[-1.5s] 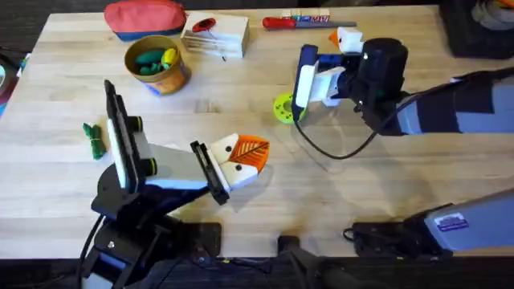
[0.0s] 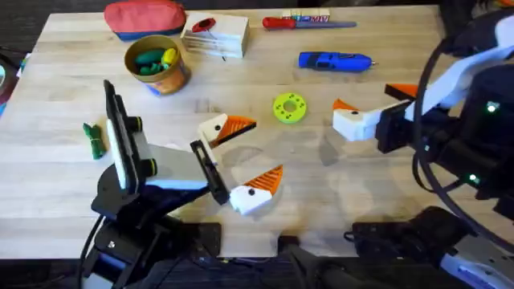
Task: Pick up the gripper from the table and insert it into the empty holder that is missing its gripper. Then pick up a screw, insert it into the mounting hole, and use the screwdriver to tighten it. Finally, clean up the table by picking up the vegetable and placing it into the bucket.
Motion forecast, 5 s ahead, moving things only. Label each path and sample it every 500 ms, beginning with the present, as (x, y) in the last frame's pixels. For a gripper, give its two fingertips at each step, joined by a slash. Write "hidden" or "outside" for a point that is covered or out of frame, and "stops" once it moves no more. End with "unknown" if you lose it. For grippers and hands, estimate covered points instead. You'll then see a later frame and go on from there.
green toy vegetable bundle: (95, 140) hidden hidden (95, 140) (95, 140) (95, 140) (95, 140) (95, 140) (95, 140) (96, 140) (77, 93)
left gripper: (256, 124)/(283, 165) (210, 129)/(254, 146) (165, 135)/(225, 126) (117, 140)/(164, 112) (96, 148)/(142, 125) (82, 151)/(124, 135) (80, 150)/(117, 134) (79, 150)/(117, 129) (84, 148)/(114, 132) (92, 146)/(109, 138) (74, 95)/(86, 90)
right gripper: (334, 104)/(385, 88) (334, 102)/(384, 86) (333, 100)/(383, 83) (333, 103)/(383, 79) (333, 103)/(383, 79) (333, 103)/(383, 79) (333, 103)/(383, 79) (333, 103)/(383, 79) (333, 102)/(383, 78) (333, 102)/(383, 78) (333, 98)/(384, 74)

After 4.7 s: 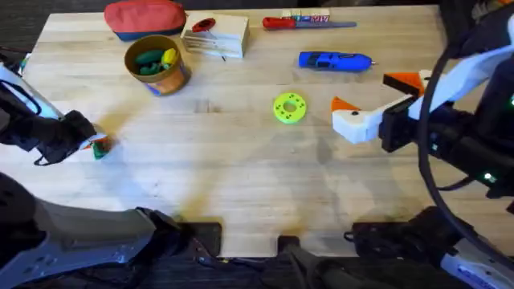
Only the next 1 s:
green toy vegetable bundle: (96, 140) (84, 67) (135, 28)
left gripper: (94, 144)/(107, 139) (80, 69)/(91, 64) (131, 31)/(142, 26)

